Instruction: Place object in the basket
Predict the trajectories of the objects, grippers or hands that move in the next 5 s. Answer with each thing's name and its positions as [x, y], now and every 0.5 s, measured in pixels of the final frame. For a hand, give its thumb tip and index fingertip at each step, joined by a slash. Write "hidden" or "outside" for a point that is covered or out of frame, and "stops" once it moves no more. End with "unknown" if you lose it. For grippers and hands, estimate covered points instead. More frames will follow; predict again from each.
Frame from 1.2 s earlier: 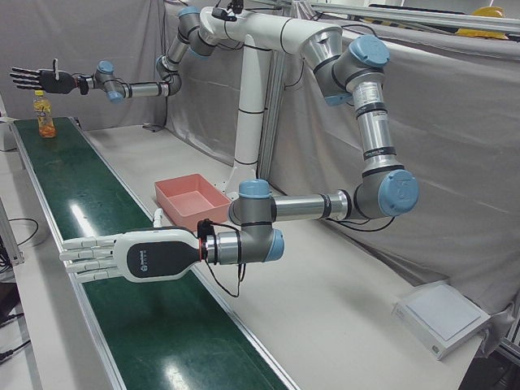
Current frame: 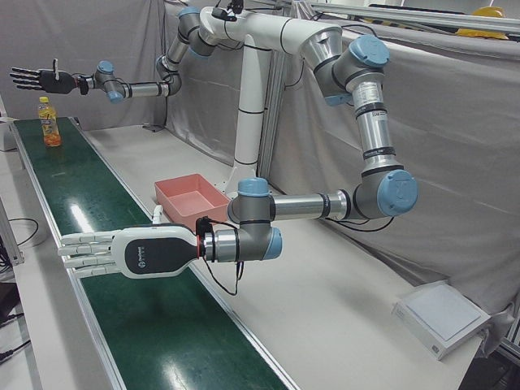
orange drink bottle with yellow cap: [49, 123] [53, 128] [56, 134] [60, 139] [63, 145] [67, 150] [71, 156] [75, 163] [80, 171] [84, 178] [89, 184]
right robot hand: [159, 206]/[62, 238] [158, 203]/[61, 235] [158, 201]/[61, 233] [158, 201]/[61, 233] [158, 201]/[62, 233] [157, 202]/[62, 234] [157, 205]/[62, 239] [156, 209]/[62, 244] [151, 208]/[66, 244] [150, 202]/[68, 234] [151, 195]/[69, 222]

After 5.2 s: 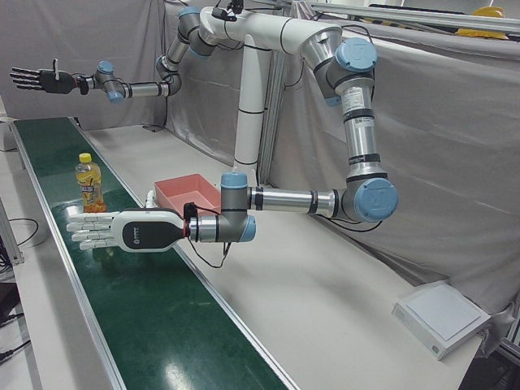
orange drink bottle with yellow cap: [90, 187] [96, 196] [106, 204] [118, 210] [126, 196] [136, 181] [159, 173] [183, 165] [189, 165] [193, 168] [187, 179]
right robot hand: [151, 192]/[69, 217] [140, 188]/[60, 210] [135, 188]/[78, 201] [131, 189]/[103, 192] [136, 175]/[112, 176] [146, 160]/[121, 161] [167, 155]/[146, 155] [187, 150]/[170, 150] [194, 150]/[178, 150] [201, 149]/[180, 151] [206, 146]/[170, 151]

